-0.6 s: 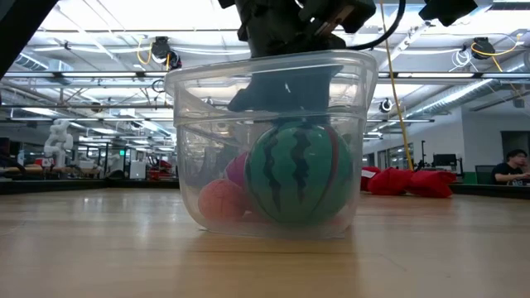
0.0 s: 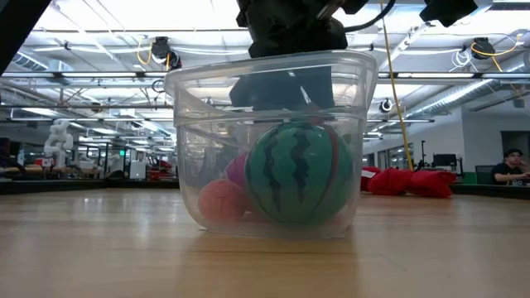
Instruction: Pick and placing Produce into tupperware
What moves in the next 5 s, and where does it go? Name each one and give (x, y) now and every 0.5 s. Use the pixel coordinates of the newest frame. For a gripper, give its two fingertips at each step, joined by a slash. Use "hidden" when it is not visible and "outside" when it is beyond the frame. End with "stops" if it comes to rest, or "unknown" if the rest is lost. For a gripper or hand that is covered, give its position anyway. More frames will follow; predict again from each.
robot's left gripper: (313, 131)/(330, 118) (315, 127)/(332, 114) (294, 133)/(309, 122) (295, 131)/(310, 120) (294, 134)/(322, 114) (272, 14)/outside outside (160, 31)/(181, 21) (186, 64)/(198, 48) (168, 77)/(179, 65) (135, 76)/(139, 57)
robot's right gripper: outside/(423, 10) outside/(427, 9) outside/(430, 8) outside/(430, 8) outside/(430, 8) outside/(434, 8) outside outside outside/(442, 23) (455, 6)/(437, 27) outside/(449, 16)

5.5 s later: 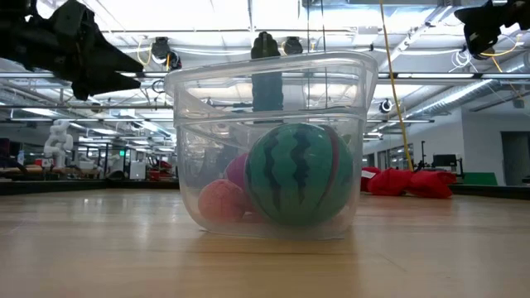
robot's left gripper: (142, 83)/(144, 66) (128, 71)/(127, 52) (119, 72)/(116, 54) (120, 68)/(115, 48) (123, 75)/(119, 56) (126, 80)/(123, 62) (126, 75)/(123, 57) (125, 81)/(122, 63) (124, 84)/(121, 68) (124, 86)/(121, 64) (124, 85)/(121, 63)
robot's right gripper: outside/(457, 6) outside outside (457, 4)/(436, 25) (422, 73)/(413, 84) (423, 72)/(412, 83) (430, 68)/(413, 81) (434, 52)/(414, 70) (433, 53)/(414, 70) (429, 55)/(412, 73) (429, 55)/(412, 73)

